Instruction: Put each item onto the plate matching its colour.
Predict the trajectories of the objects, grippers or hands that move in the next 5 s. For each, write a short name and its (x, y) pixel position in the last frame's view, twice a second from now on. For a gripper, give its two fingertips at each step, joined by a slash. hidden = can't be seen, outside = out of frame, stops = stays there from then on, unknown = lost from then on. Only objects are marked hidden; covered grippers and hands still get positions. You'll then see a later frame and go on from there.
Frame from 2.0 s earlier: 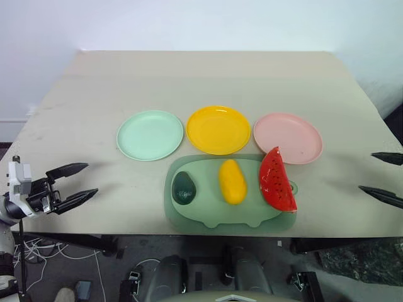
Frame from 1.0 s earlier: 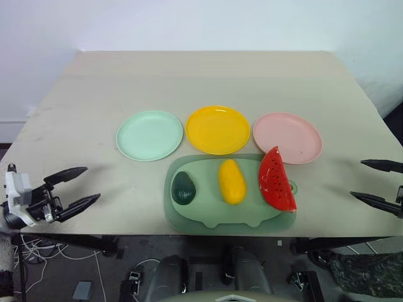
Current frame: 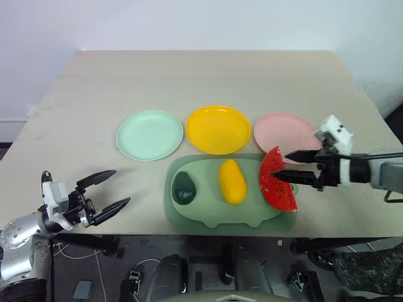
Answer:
red watermelon slice: (276, 181) (277, 182) (275, 186) (287, 156) (298, 127) (299, 130) (301, 129) stops
yellow mango: (232, 182) (232, 182) (232, 182) (232, 182) (232, 182) (232, 182) (232, 182) (232, 182) (225, 183) (222, 158) (218, 128)
left gripper: (117, 171)/(131, 198) (122, 167)/(137, 193) (122, 162)/(137, 187) (128, 158)/(142, 186) (134, 154)/(147, 184) (135, 159)/(147, 189) (136, 163)/(146, 193) (136, 167)/(145, 198) (133, 176)/(141, 206) (129, 180)/(137, 210) (131, 177)/(140, 207)
right gripper: (285, 157)/(272, 174) (276, 168)/(263, 186) (272, 174)/(259, 193) (284, 148)/(272, 163) (296, 121)/(285, 134) (280, 133)/(266, 145) (261, 142)/(245, 154) (242, 152)/(224, 164) (225, 177)/(209, 191) (224, 150)/(208, 162) (219, 123)/(205, 131)

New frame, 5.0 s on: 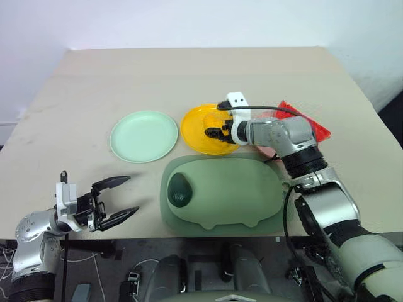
dark green avocado: (183, 188) (183, 188) (183, 188) (183, 188) (183, 188) (183, 184) (185, 185) (167, 160) (150, 135) (144, 133) (145, 134)
left gripper: (131, 177)/(140, 207) (136, 173)/(145, 203) (147, 160)/(161, 186) (166, 157)/(190, 171) (173, 171)/(199, 183) (177, 172)/(199, 182) (179, 174)/(198, 185) (162, 150)/(180, 160) (144, 127)/(162, 136) (139, 125)/(156, 134) (112, 117)/(137, 128)
right gripper: (219, 123)/(205, 131) (237, 108)/(220, 118) (280, 142)/(265, 158) (273, 148)/(260, 164) (272, 160)/(266, 193) (266, 157)/(259, 188) (263, 156)/(254, 186) (261, 153)/(252, 184) (259, 150)/(249, 181) (264, 154)/(253, 184) (272, 157)/(260, 186)

